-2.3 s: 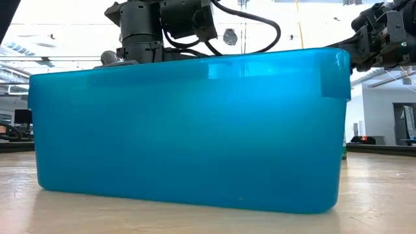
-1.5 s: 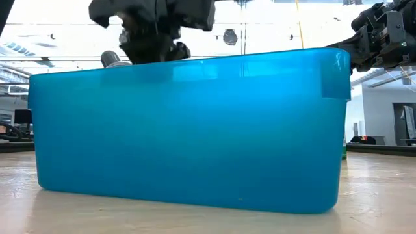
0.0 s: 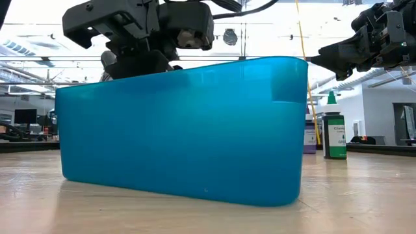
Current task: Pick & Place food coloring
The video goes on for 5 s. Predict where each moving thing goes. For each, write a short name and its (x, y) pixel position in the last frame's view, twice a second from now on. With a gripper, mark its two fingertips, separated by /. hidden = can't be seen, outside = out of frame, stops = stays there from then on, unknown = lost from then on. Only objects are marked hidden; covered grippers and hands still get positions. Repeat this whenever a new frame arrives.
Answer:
blue plastic bin: (185, 133) (185, 133) (183, 133) (178, 132) (173, 132) stops
robot's left gripper: (168, 130)/(163, 129) (167, 130)/(163, 130) (166, 135)/(162, 134) (166, 144)/(161, 143) (165, 156)/(160, 157) (167, 156)/(158, 157) (172, 124)/(164, 122) (183, 81)/(181, 78) (185, 115)/(175, 117) (181, 145)/(170, 151) (181, 150)/(171, 156)

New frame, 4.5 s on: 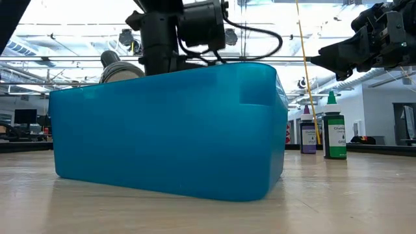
blue plastic bin: (171, 133) (170, 133) (170, 133) (170, 133) (170, 133) (170, 133) (170, 133) (167, 133) (157, 133) (153, 133) (152, 133)
robot's left gripper: (181, 145)/(170, 151) (181, 150)/(171, 156) (178, 151)/(168, 157) (178, 152)/(173, 155) (168, 142)/(165, 143) (171, 94)/(166, 94) (137, 88)/(131, 87) (137, 135)/(131, 136) (137, 159)/(130, 160) (141, 154)/(127, 155) (142, 115)/(131, 115)

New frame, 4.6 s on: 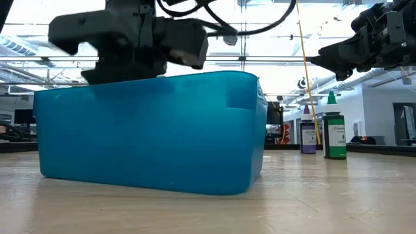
robot's left gripper: (144, 146)/(131, 146) (146, 111)/(136, 112) (171, 116)/(165, 119) (183, 125)/(175, 126) (182, 147)/(175, 149) (184, 155)/(177, 159) (186, 156)/(179, 159) (185, 157)/(181, 158) (172, 131)/(169, 132) (155, 90)/(152, 88) (157, 136)/(153, 136)

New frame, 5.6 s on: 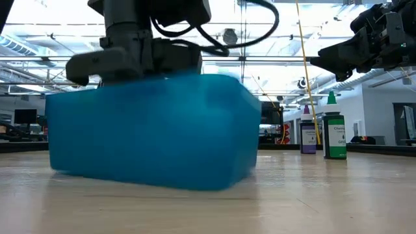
robot's left gripper: (152, 158)/(148, 159) (156, 163)/(148, 164) (166, 138)/(157, 135) (189, 81)/(189, 80) (191, 96)/(193, 93) (193, 130)/(192, 133) (191, 151)/(190, 155) (193, 151)/(191, 155) (190, 153)/(189, 154) (185, 137)/(184, 138) (183, 72)/(180, 70)

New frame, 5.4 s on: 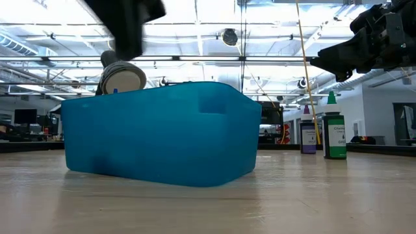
blue plastic bin: (162, 134) (158, 134) (149, 134) (126, 134) (122, 134) stops
robot's left gripper: (143, 56)/(137, 52) (110, 114)/(104, 113) (107, 157)/(101, 158) (101, 163)/(80, 162) (124, 115)/(105, 107) (185, 91)/(181, 95) (198, 106)/(198, 107) (197, 137)/(197, 139) (194, 151)/(193, 154) (189, 152)/(189, 153) (176, 133)/(175, 134)

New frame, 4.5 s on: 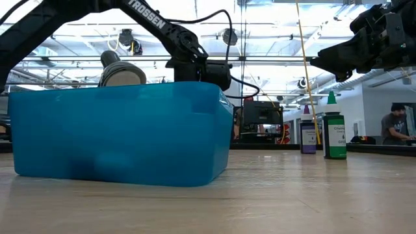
blue plastic bin: (122, 134) (122, 134) (122, 134) (121, 134) (116, 130) (120, 118) (123, 125) (127, 132) stops
robot's left gripper: (189, 152)/(189, 153) (176, 133)/(175, 134) (134, 72)/(131, 71) (111, 138)/(107, 138) (113, 158)/(111, 159) (118, 160)/(110, 160) (121, 161)/(113, 161) (128, 126)/(121, 122) (157, 9)/outside (122, 39)/(114, 25) (132, 50)/(134, 40)

